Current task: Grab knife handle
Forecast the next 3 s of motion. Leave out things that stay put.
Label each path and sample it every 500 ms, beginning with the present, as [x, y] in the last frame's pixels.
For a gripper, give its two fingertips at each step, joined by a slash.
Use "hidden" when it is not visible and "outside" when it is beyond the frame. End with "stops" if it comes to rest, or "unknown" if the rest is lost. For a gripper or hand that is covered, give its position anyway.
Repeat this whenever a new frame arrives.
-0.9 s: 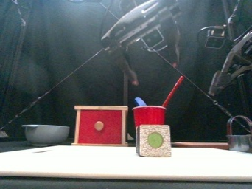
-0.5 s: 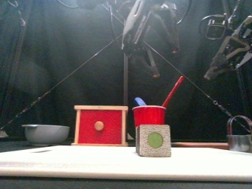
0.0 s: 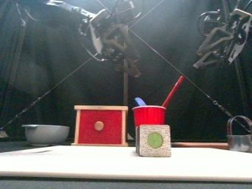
left gripper: [138, 75]/[138, 59] [103, 69]/[101, 62] [92, 71]/[88, 61] [88, 75]/[83, 65] [89, 79]/[85, 69] [91, 78]/[88, 67] [92, 78]/[90, 66]
right gripper: [194, 66]/[198, 54] [187, 71]/[189, 59] [188, 74]/[189, 62] [188, 77]/[190, 66] [187, 75]/[189, 64] [190, 74]/[189, 66] [198, 80]/[192, 79]

